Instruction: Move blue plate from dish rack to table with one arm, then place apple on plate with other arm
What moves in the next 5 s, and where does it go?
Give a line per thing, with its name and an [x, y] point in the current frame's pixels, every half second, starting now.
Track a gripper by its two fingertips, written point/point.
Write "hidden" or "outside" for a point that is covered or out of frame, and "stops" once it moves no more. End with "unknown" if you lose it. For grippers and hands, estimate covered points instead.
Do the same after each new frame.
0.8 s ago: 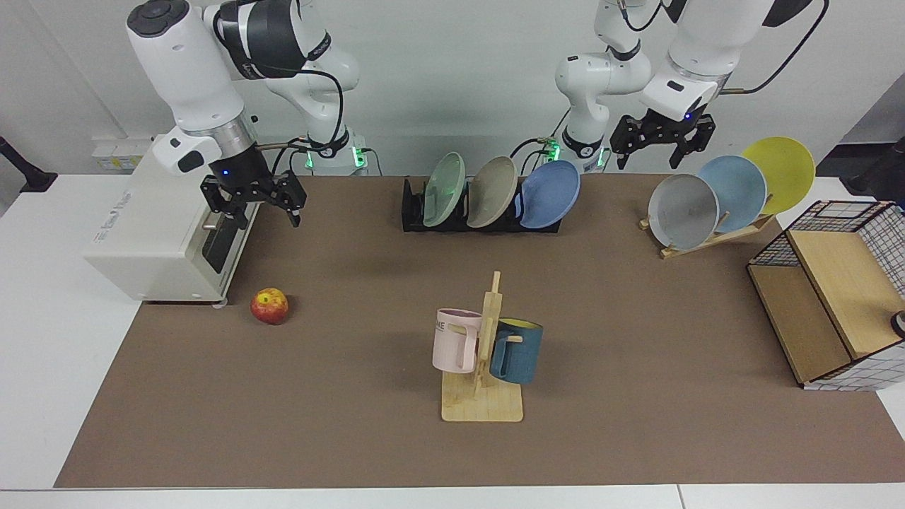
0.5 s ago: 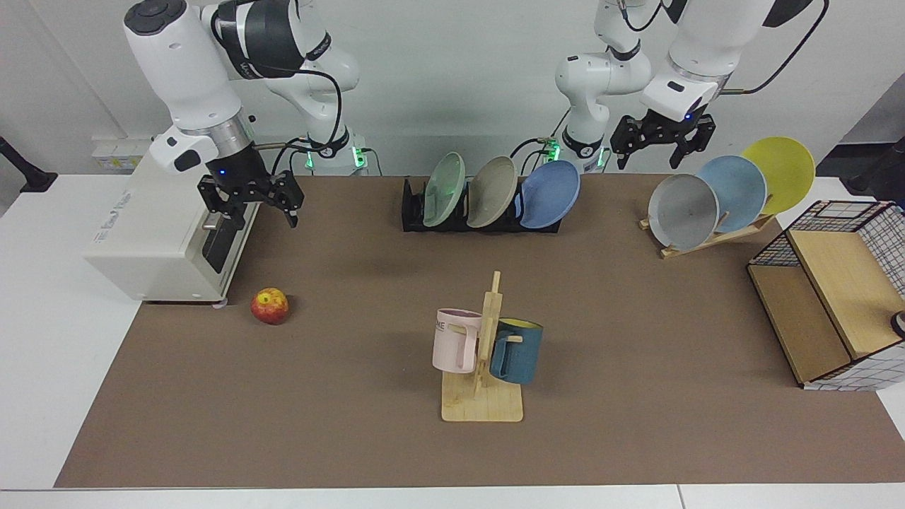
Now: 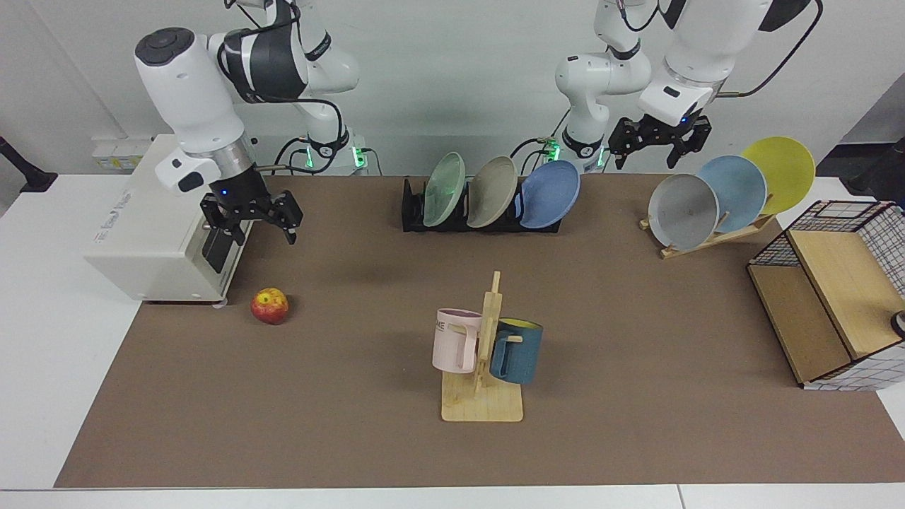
blue plate: [547, 194] [547, 194] [547, 194] [548, 193] [553, 188] [569, 191] [556, 233] [522, 272] [495, 278] stops
red apple: [270, 305] [270, 305] [270, 305] [270, 305] [268, 304] [259, 291] [256, 257] [262, 227] [296, 232] [347, 241] [396, 252]
robot's left gripper: [619, 167]/[667, 166] [589, 160]/[630, 166] [567, 184]/[602, 191] [555, 194]/[581, 200] [574, 188]/[578, 189] [600, 179]/[605, 180] [585, 226]/[589, 227] [550, 275]/[554, 275] [524, 275]/[529, 277] [521, 267]/[541, 274] [561, 240]/[600, 248]
robot's right gripper: [245, 245]/[292, 244] [236, 281]/[280, 281] [244, 302]/[285, 301] [251, 311]/[291, 310] [259, 312]/[290, 312] [248, 299]/[282, 299] [241, 265]/[279, 263] [249, 237]/[287, 236] [281, 239]/[318, 238] [338, 247]/[373, 247] [382, 258]/[415, 259]

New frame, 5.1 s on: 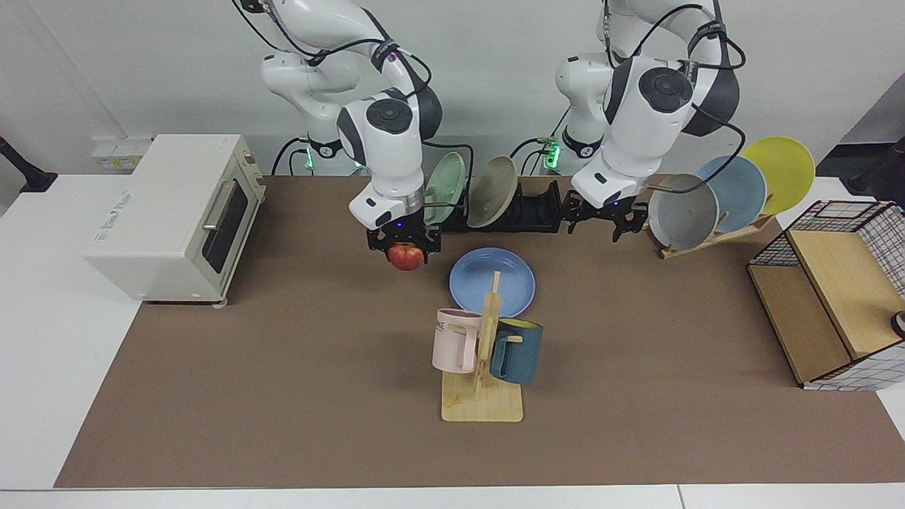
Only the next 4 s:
red apple: [406, 255] [459, 262] [481, 269] [488, 270] stops
robot's left gripper: [569, 233]/[610, 240] [600, 190]/[648, 195] [609, 180]/[658, 185] [611, 178]/[662, 185] [609, 177]/[659, 183] [610, 177]/[660, 183] [612, 177]/[662, 183] [619, 178]/[669, 184] [621, 179]/[671, 184]
robot's right gripper: [391, 261]/[423, 262] [448, 269]/[478, 272] [470, 274]/[499, 277] [473, 277]/[509, 279] [475, 275]/[515, 272] [420, 285]/[463, 280] [326, 265]/[374, 264] [244, 232]/[296, 227] [240, 217]/[290, 211]

